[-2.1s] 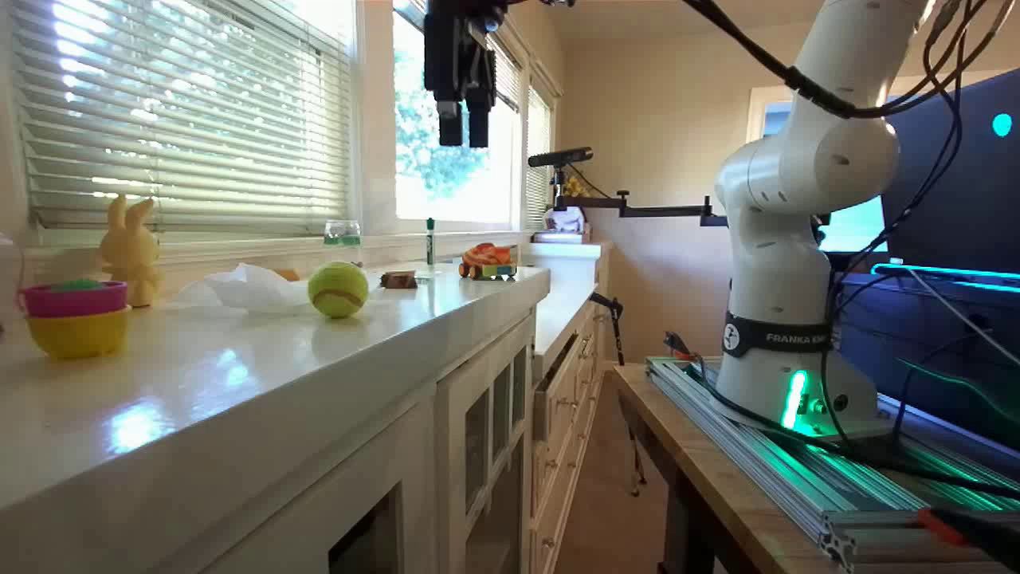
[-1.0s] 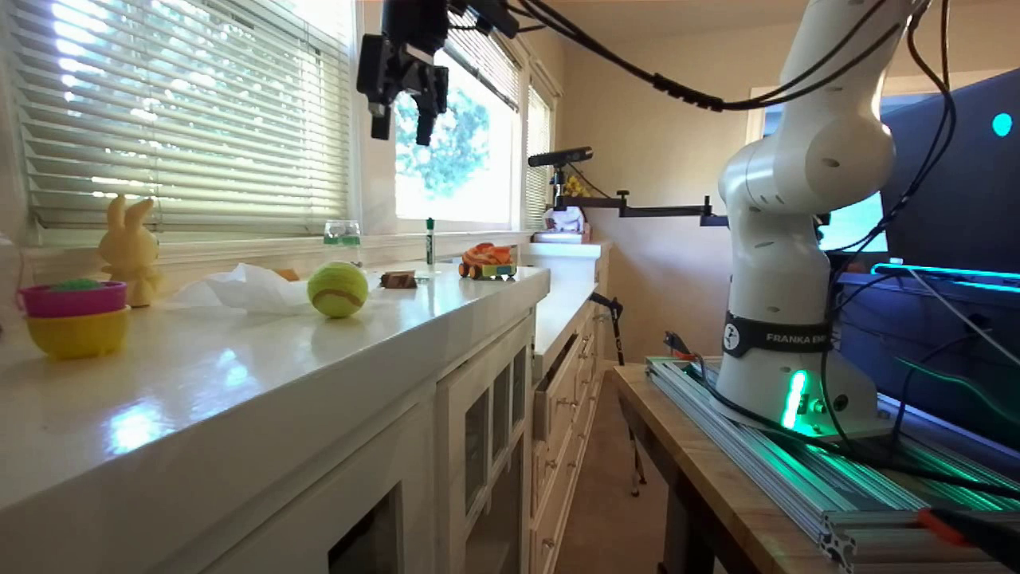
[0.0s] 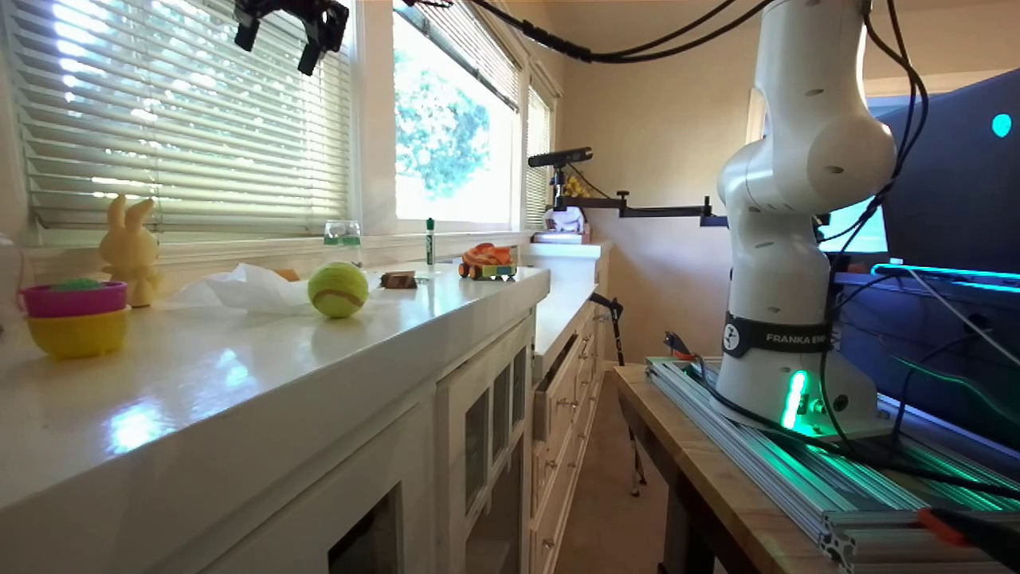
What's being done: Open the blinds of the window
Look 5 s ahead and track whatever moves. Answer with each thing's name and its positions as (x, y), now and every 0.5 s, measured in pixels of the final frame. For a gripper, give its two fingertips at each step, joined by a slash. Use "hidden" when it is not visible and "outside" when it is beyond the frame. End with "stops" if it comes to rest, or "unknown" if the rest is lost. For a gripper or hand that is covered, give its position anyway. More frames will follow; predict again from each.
gripper: (302, 72)/(245, 49) (274, 50)/(216, 21) (215, 2)/outside outside outside outside outside outside outside outside outside

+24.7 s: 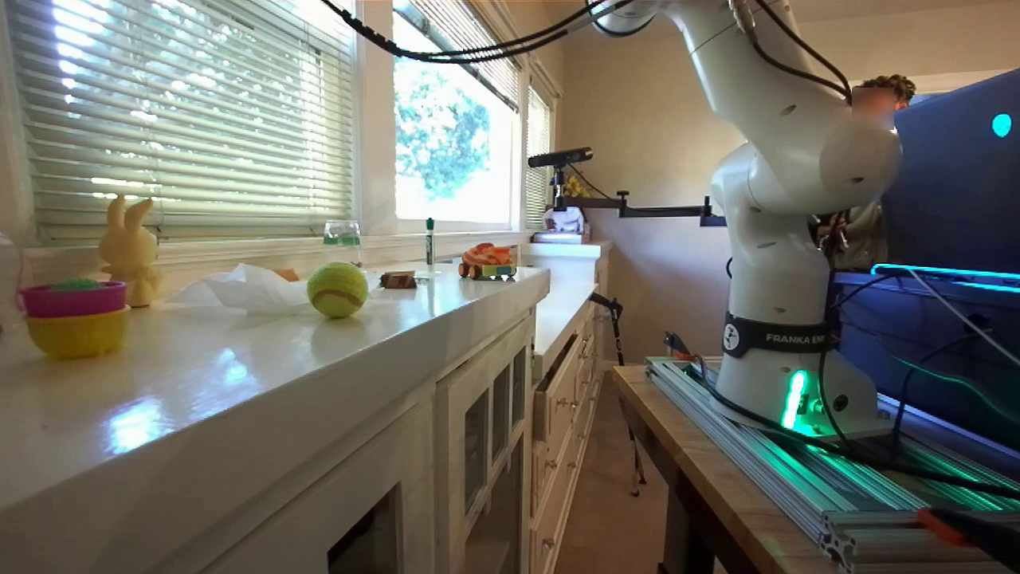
white window blinds: (190, 115) (190, 115) (190, 115) (190, 115) (190, 111) (191, 107) (193, 99) (200, 82) (205, 63) (212, 47) (229, 36)
gripper: outside outside outside outside outside outside outside (201, 12)/(198, 11) (227, 59)/(224, 59) (250, 98)/(247, 98) (274, 122)/(272, 122)

